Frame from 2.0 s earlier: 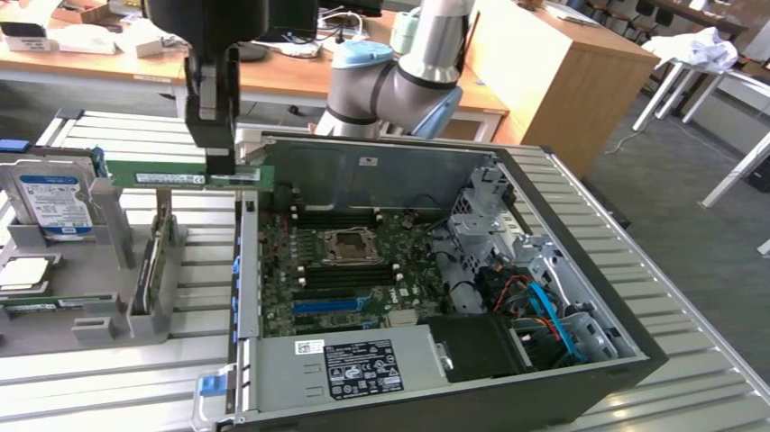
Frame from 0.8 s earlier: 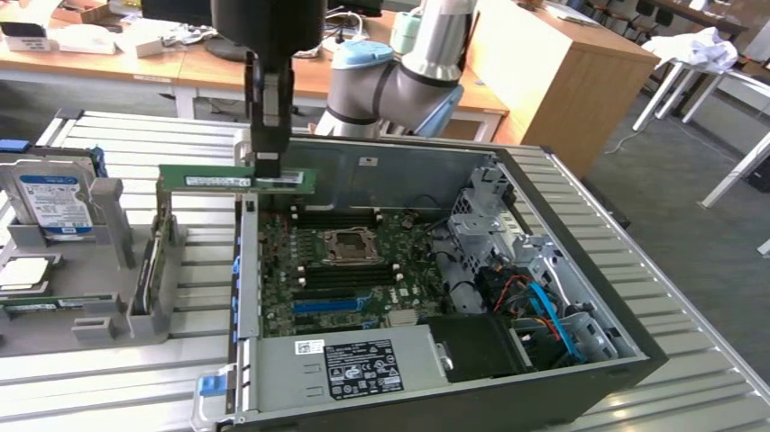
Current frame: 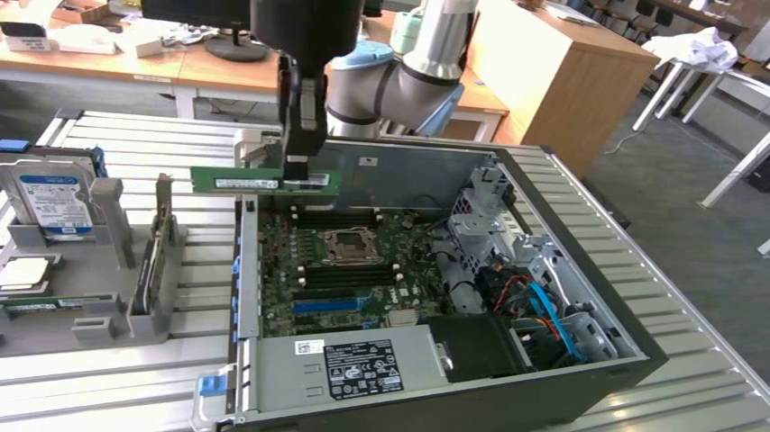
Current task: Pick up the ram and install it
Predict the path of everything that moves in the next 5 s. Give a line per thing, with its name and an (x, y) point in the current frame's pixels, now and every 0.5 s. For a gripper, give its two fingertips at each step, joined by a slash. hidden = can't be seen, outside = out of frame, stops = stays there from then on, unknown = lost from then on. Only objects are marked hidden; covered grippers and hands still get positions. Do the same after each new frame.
green RAM stick: (267, 181) (284, 182) (300, 184) (316, 186) (330, 189) (343, 191) (356, 192) (368, 194) (379, 194) stops
gripper: (297, 175)/(297, 176) (313, 176)/(313, 178) (328, 178)/(328, 179) (343, 180)/(344, 181) (358, 182)/(359, 183) (372, 184)/(373, 185) (385, 186)/(386, 187) (396, 187)/(397, 188) (404, 188)/(405, 189) stops

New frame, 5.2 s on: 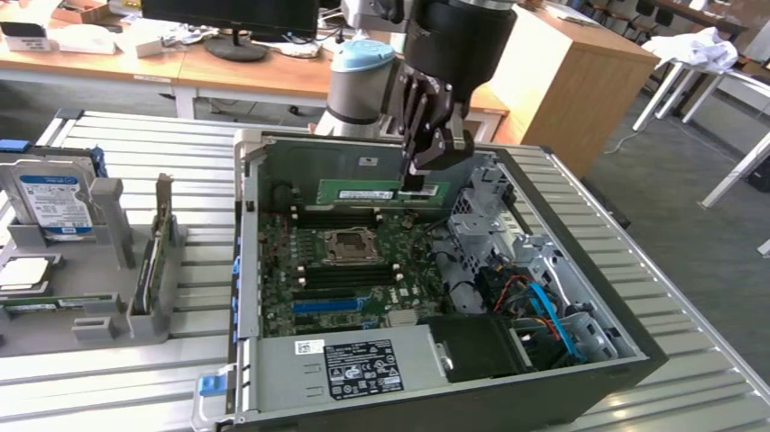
green RAM stick: (384, 192) (382, 188) (380, 184) (378, 181) (376, 178) (373, 175) (373, 173) (374, 172) (377, 172) (383, 173) (391, 173)
gripper: (406, 185)/(407, 186) (405, 181)/(405, 183) (402, 177)/(403, 178) (400, 174)/(401, 175) (399, 171)/(399, 172) (397, 168)/(398, 170) (397, 167)/(397, 168) (396, 167)/(397, 168) (399, 167)/(399, 168) (406, 168)/(407, 169) (414, 168)/(414, 169)

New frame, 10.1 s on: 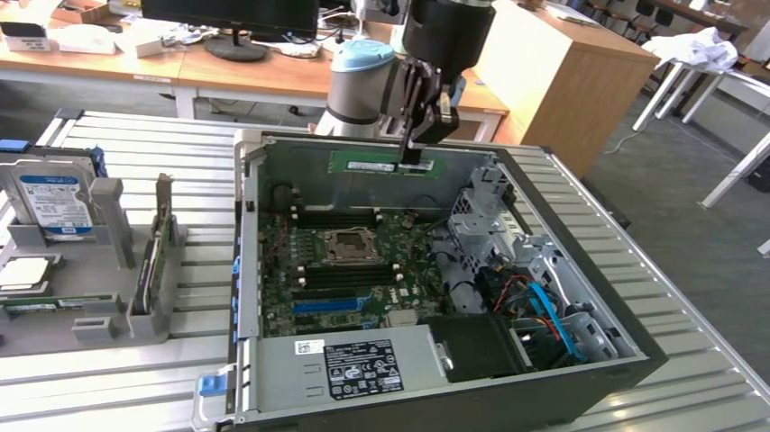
green RAM stick: (385, 164) (384, 168) (383, 172) (382, 176) (381, 181) (379, 185) (378, 190) (378, 195) (377, 199) stops
gripper: (406, 161)/(406, 162) (405, 165)/(405, 165) (404, 169)/(404, 170) (402, 173)/(403, 174) (401, 178)/(401, 179) (399, 183)/(400, 184) (398, 187)/(398, 188) (396, 192)/(397, 192) (395, 196)/(395, 197) stops

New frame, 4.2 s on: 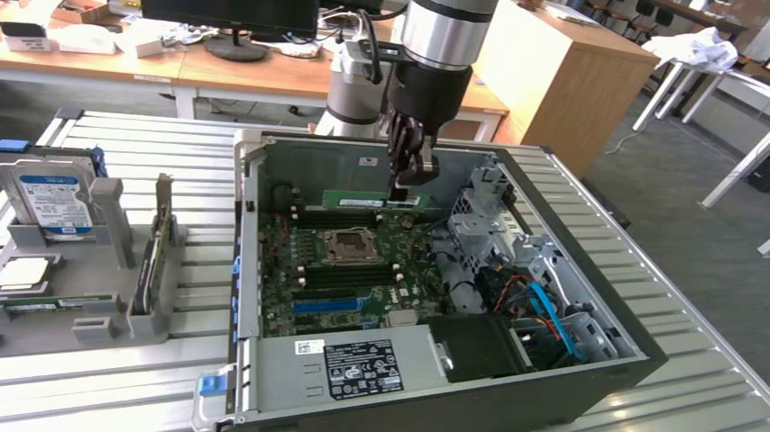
green RAM stick: (377, 200) (376, 202) (376, 203) (376, 204) (375, 207) (373, 211) (372, 214) (371, 218) (370, 222) (369, 226) (368, 229)
gripper: (394, 197)/(395, 198) (394, 198)/(394, 199) (394, 198)/(394, 199) (394, 199)/(394, 200) (393, 203)/(393, 203) (392, 207)/(392, 208) (390, 211)/(391, 212) (389, 215)/(389, 216) (388, 219)/(388, 220) (387, 222)/(387, 223) (386, 225)/(386, 226)

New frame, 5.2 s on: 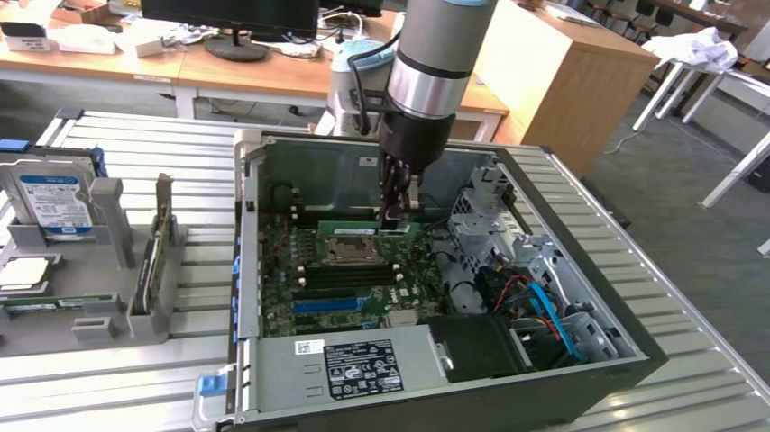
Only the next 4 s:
green RAM stick: (367, 230) (366, 233) (366, 235) (365, 238) (365, 240) (364, 243) (364, 245) stops
gripper: (386, 226)/(386, 227) (385, 229)/(385, 230) (384, 232)/(384, 233) (383, 234)/(384, 235) (383, 237)/(383, 238) (382, 239)/(382, 240) (381, 242)/(381, 243) stops

